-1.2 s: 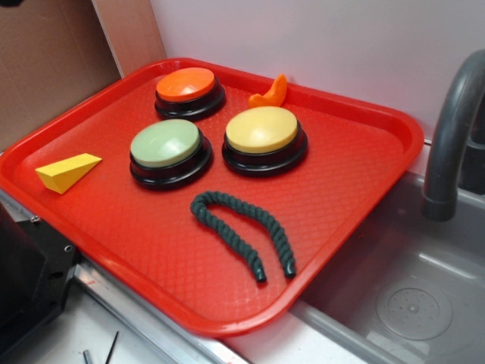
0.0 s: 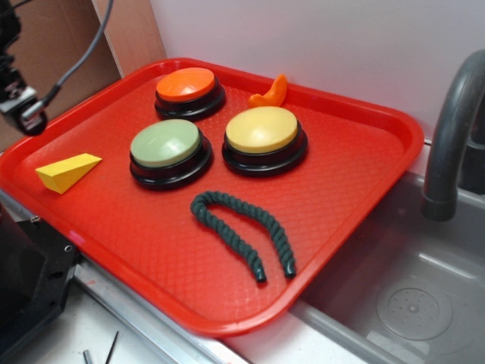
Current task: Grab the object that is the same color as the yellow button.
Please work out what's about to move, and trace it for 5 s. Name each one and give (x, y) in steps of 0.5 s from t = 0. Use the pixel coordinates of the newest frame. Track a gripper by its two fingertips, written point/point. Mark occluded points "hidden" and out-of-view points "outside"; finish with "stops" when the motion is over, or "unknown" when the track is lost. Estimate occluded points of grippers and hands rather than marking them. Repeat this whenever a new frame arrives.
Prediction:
yellow wedge block: (66, 172) (66, 172) (66, 172) (56, 179) (55, 183) (52, 183) (51, 183) (52, 183) (57, 184) (59, 186) (61, 187)
robot's right gripper: (5, 100)/(37, 119) outside/(23, 151) (48, 159)/(88, 174) (56, 164)/(94, 179) (48, 169)/(87, 184) (18, 167)/(69, 170) (9, 171)/(67, 165) (28, 176)/(82, 169) (39, 184)/(92, 174) (43, 185)/(96, 175) (45, 188)/(98, 179)

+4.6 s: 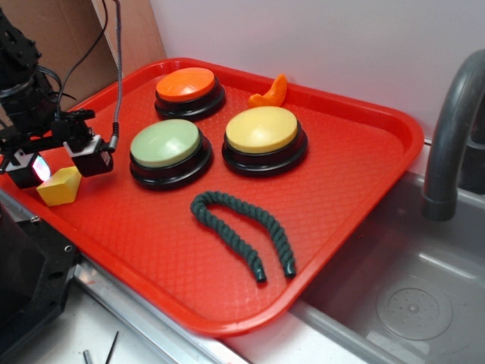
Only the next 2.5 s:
yellow wedge block: (60, 187) (62, 187) (61, 187) (61, 187) (31, 155) (2, 124)
robot's right gripper: (42, 185)/(95, 174) (47, 190)/(100, 180) (58, 188)/(103, 180) (61, 189)/(98, 182) (28, 155)/(62, 151) outside/(28, 115)

